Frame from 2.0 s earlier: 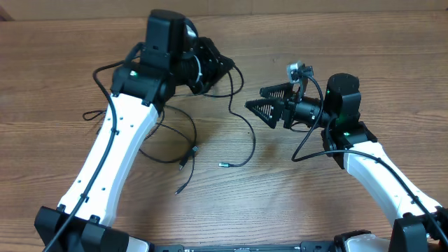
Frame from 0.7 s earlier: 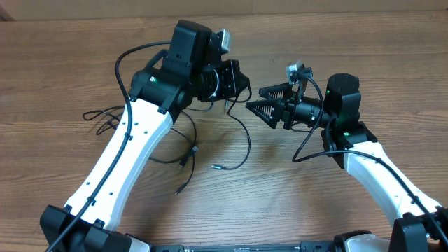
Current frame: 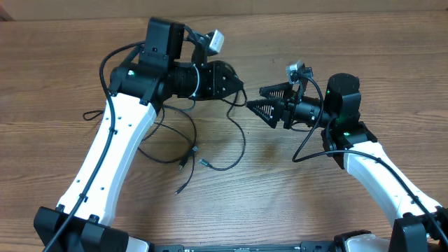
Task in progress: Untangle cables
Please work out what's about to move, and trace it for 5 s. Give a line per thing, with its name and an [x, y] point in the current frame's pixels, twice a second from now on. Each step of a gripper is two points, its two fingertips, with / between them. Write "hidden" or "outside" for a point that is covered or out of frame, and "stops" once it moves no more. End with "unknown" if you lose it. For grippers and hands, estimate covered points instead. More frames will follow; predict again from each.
black cable with small silver plug: [230, 118] [244, 118] [238, 115] [231, 111] [232, 111] [238, 113] [249, 108] [262, 102] [275, 96] [303, 82] [361, 69]
robot's left gripper: [243, 85]/[243, 85] [261, 92]/[261, 92] [240, 84]/[240, 84] [242, 89]/[242, 89] [237, 95]/[237, 95] [252, 93]/[252, 93] [264, 101]/[264, 101] [254, 103]/[254, 103] [234, 113]/[234, 113] [217, 113]/[217, 113] [213, 113]/[213, 113]
robot's right gripper: [249, 104]/[260, 91] [248, 105]/[256, 87] [248, 107]/[255, 89] [248, 101]/[258, 83] [249, 98]/[260, 81] [249, 98]/[260, 80] [253, 93]/[253, 92] [269, 81]/[269, 81] [315, 60]/[315, 60] [359, 33]/[359, 33] [387, 18]/[387, 18]

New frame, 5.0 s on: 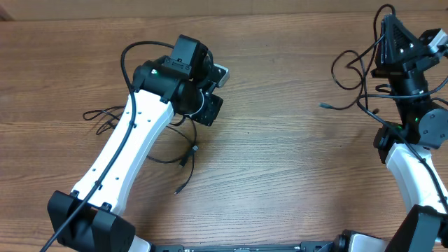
black cable with small silver plug: [361, 69] [334, 77] [326, 98] [301, 109] [284, 117] [276, 117] [264, 113] [253, 108] [247, 103] [256, 96] [289, 100]
robot's left gripper: [213, 113]/[213, 113] [217, 98]/[240, 109] [227, 86]/[251, 108] [242, 87]/[255, 120] [250, 90]/[257, 125] [260, 111]/[260, 112] [259, 110]/[259, 110] [217, 78]/[217, 78] [196, 69]/[196, 69] [187, 65]/[187, 66] [175, 55]/[190, 78]
robot's right gripper: [387, 18]/[387, 18] [375, 27]/[375, 27] [339, 53]/[339, 53] [302, 69]/[302, 69] [288, 76]/[288, 76] [287, 76]/[287, 76] [287, 76]/[287, 76] [283, 73]/[283, 73] [292, 72]/[292, 73] [316, 73]/[316, 73] [332, 70]/[332, 70]

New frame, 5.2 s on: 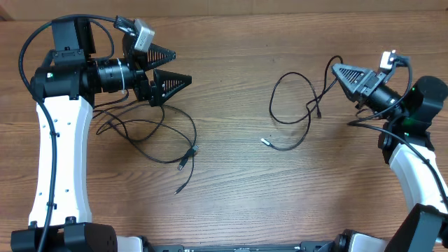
black cable with small silver plug: [306, 105] [323, 98] [325, 96] [316, 79] [294, 54] [290, 53] [343, 58] [361, 59] [371, 60] stops
robot's left gripper: [176, 56]/[190, 79] [175, 57]/[190, 79] [173, 59]/[191, 80] [155, 62]/[181, 80] [147, 63]/[175, 80] stops
robot's right gripper: [334, 67]/[334, 67] [348, 53]/[348, 53] [357, 42]/[357, 42] [345, 14]/[345, 14] outside outside outside outside outside outside [359, 22]/[362, 21]

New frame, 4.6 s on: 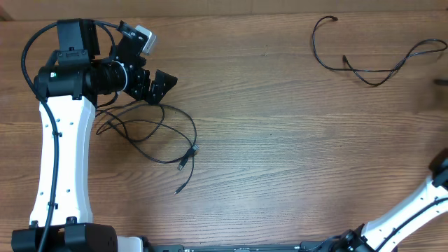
robot's left gripper: [146, 63]/[175, 80] [146, 63]/[175, 80] [146, 63]/[175, 80] [108, 64]/[146, 73] [70, 70]/[111, 68] stops
robot's right gripper: outside [334, 28]/[334, 25] [238, 64]/[233, 58] [202, 88]/[196, 83] [158, 137]/[151, 128] [152, 138]/[158, 123] [166, 141]/[172, 115] [145, 126]/[149, 91] [123, 117]/[135, 83] [119, 124]/[134, 93] [112, 135]/[123, 110]

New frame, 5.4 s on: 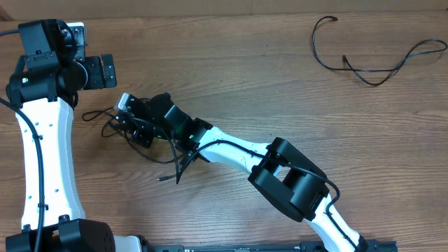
robot's right gripper: [118, 123]/[120, 120] [117, 127]/[122, 116] [121, 129]/[127, 118] [122, 123]/[122, 123] [118, 139]/[129, 114] [142, 137]/[155, 116] [138, 123]/[153, 97] [136, 115]/[154, 91] [121, 127]/[137, 103] [129, 115]/[130, 115] [142, 113]/[142, 113]

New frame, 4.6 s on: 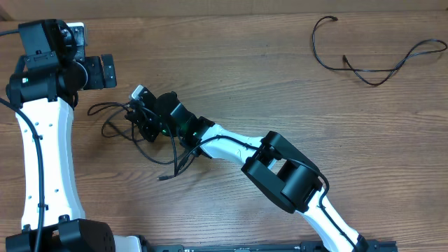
thick black USB cable: [137, 126] [144, 125] [166, 90] [207, 76] [251, 68] [293, 74] [336, 80] [374, 86] [390, 90] [405, 93] [414, 100]
thin black USB cable: [165, 131] [165, 131] [166, 131] [182, 131] [197, 132] stops
robot's right gripper: [129, 115]/[129, 115] [147, 109]/[147, 109] [191, 58]/[191, 58] [227, 34]/[227, 34] [250, 21]/[250, 21] [285, 15]/[285, 15] [363, 17]/[363, 17] [416, 32]/[416, 32] outside outside outside

